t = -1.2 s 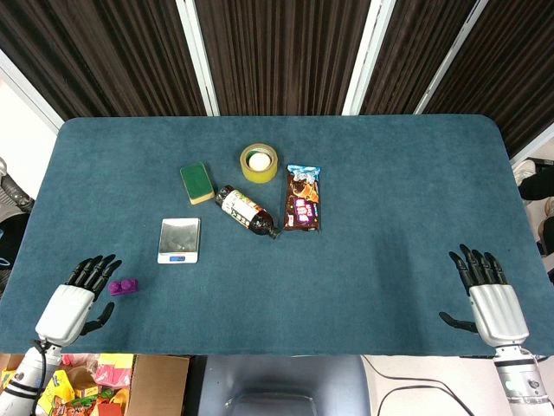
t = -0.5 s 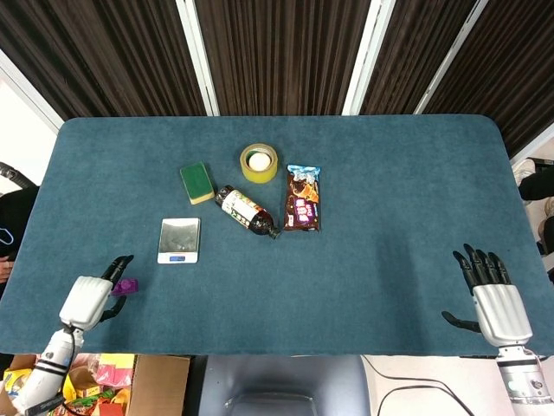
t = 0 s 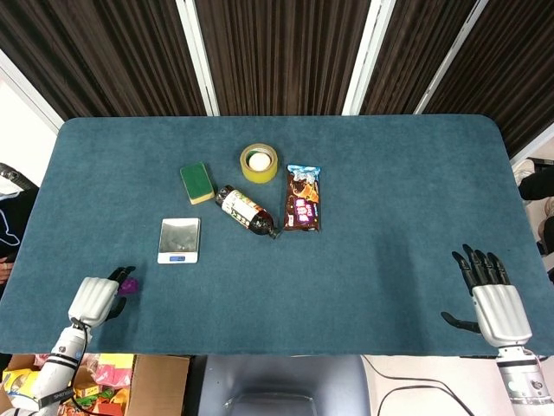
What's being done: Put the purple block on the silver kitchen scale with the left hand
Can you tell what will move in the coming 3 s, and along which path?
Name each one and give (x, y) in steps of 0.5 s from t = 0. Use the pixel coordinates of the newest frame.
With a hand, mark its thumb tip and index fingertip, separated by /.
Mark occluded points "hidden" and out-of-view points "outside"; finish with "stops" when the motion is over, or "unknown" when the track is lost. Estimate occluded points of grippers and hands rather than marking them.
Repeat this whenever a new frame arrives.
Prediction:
purple block: (125, 286) (127, 279) (143, 256) (170, 232) (180, 234) stops
left hand: (125, 298)/(135, 268) (125, 288)/(129, 268) (142, 265)/(144, 245) (168, 240)/(170, 220) (176, 243)/(180, 218) (160, 251)/(163, 216) (135, 264)/(134, 223)
right hand: (441, 314)/(453, 252) (441, 314)/(452, 252) (442, 313)/(453, 252) (449, 311)/(463, 250) (452, 311)/(467, 251) (450, 314)/(464, 253) (448, 317)/(460, 256)

